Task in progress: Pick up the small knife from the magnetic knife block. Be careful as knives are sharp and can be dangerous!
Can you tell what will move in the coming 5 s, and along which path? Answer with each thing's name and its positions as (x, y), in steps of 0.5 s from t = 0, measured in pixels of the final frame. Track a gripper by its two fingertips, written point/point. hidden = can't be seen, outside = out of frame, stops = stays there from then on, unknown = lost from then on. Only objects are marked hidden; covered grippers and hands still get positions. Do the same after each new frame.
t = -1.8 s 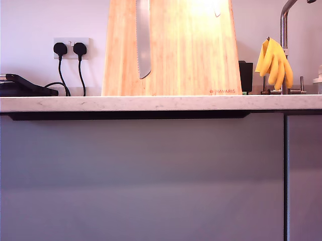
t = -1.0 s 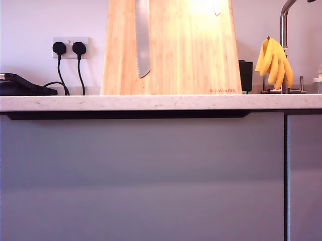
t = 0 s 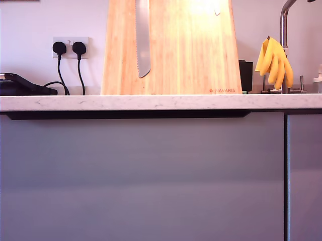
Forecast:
left gripper: outside (69, 8)/(59, 26) (83, 23)/(75, 40) (98, 37)/(91, 54) (113, 48)/(106, 63) (126, 57)/(119, 70) (126, 56)/(120, 68) (127, 56)/(121, 66) stops

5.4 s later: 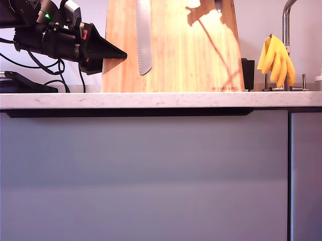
small knife: (216, 4) (216, 4) (217, 4) (217, 3) (216, 3) (212, 4) (218, 4) (231, 4) (251, 4) (259, 3) (264, 3)
right gripper: outside outside outside outside outside outside outside outside (231, 3)/(237, 7) (237, 5)/(244, 8) (240, 7)/(247, 11)

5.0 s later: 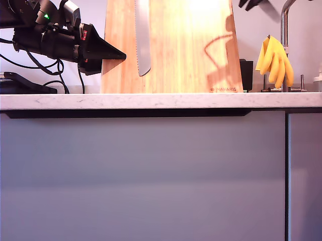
small knife: (264, 3) (276, 3) (274, 2) hidden (289, 2) (287, 11) (284, 22) (281, 33) (277, 46) (272, 59) (270, 73)
right gripper: (240, 7)/(247, 11) (252, 9)/(258, 12) (250, 5)/(256, 8) outside outside outside outside (259, 43)/(265, 46) (257, 52)/(262, 55) (253, 64)/(259, 67) (252, 77)/(258, 81)

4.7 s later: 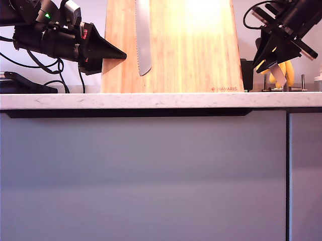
small knife: (271, 64) (270, 79) (270, 91) hidden hidden hidden hidden hidden hidden hidden hidden
right gripper: (252, 68)/(258, 72) (252, 82)/(258, 86) (253, 93)/(259, 97) (254, 90)/(262, 95) (255, 88)/(266, 94) (258, 82)/(269, 88) (270, 61)/(275, 63) (284, 39)/(287, 41) (288, 5)/(291, 7) outside outside

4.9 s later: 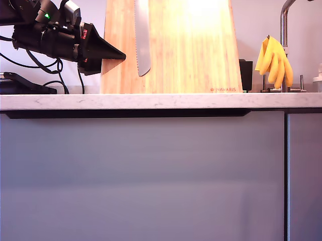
left gripper: (126, 57)/(120, 66) (115, 56)/(111, 68) (105, 56)/(102, 72) (82, 44)/(79, 54) (59, 32)/(56, 36) (57, 20)/(54, 23) (53, 30)/(49, 33) (43, 34)/(41, 38) (24, 41)/(21, 45) (8, 46)/(6, 51) outside

